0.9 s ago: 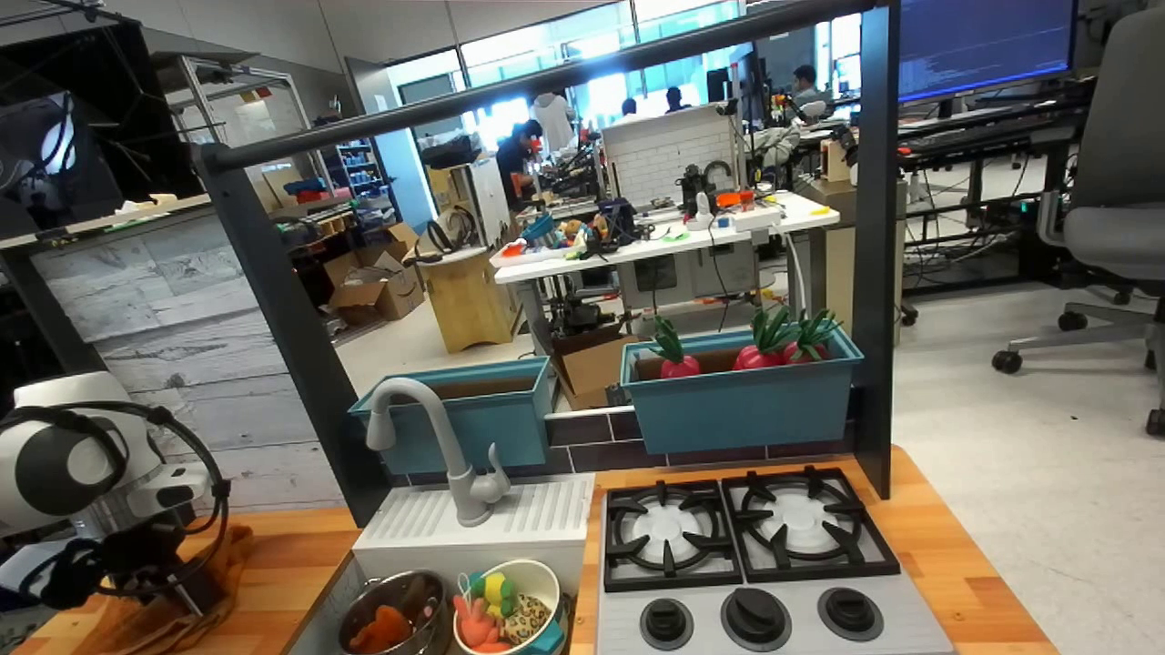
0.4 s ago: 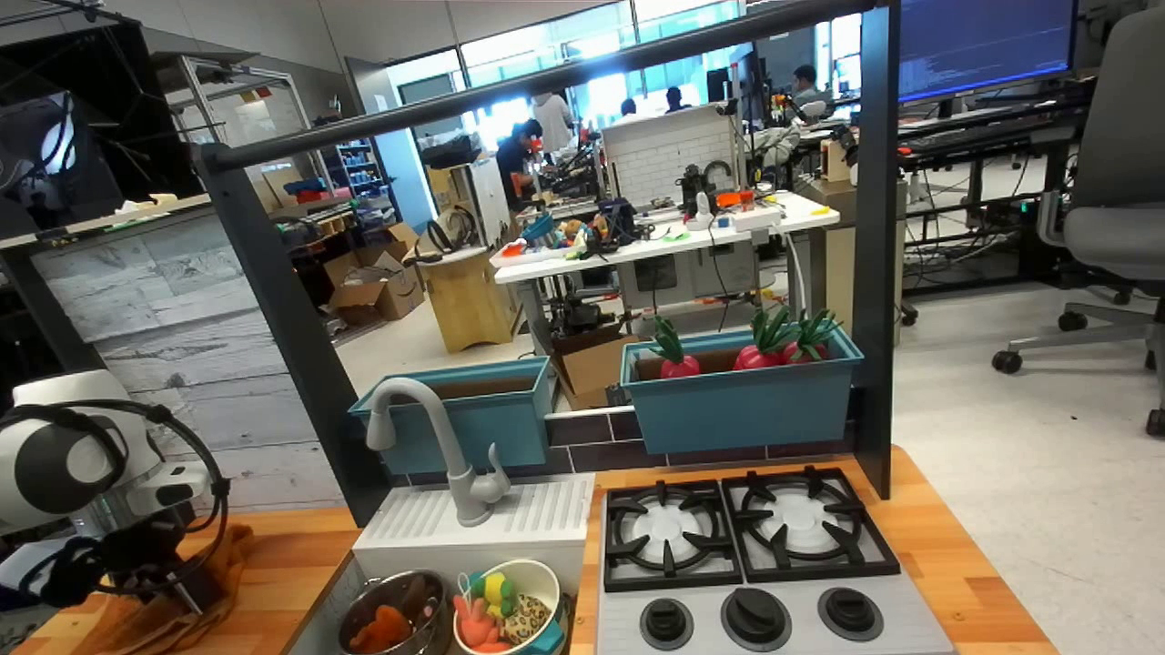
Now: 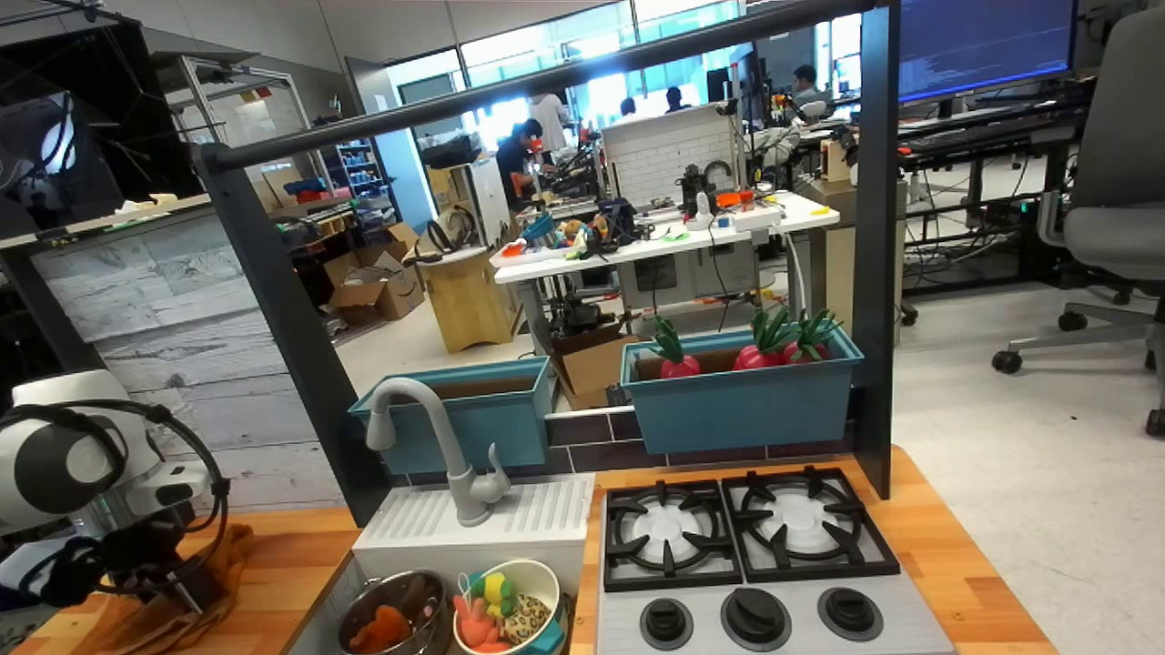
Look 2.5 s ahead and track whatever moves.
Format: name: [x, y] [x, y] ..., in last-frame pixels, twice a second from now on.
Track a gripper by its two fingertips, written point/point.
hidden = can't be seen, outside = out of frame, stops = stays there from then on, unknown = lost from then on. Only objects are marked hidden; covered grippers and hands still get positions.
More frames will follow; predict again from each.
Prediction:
orange cloth: [177, 599] [163, 597] [200, 600] [175, 592] [190, 578] [269, 555]
gripper: [209, 629]/[167, 621] [181, 603]/[134, 592] [224, 647]/[184, 640] [203, 620]/[151, 624] [225, 608]/[179, 608] [301, 576]/[262, 575]

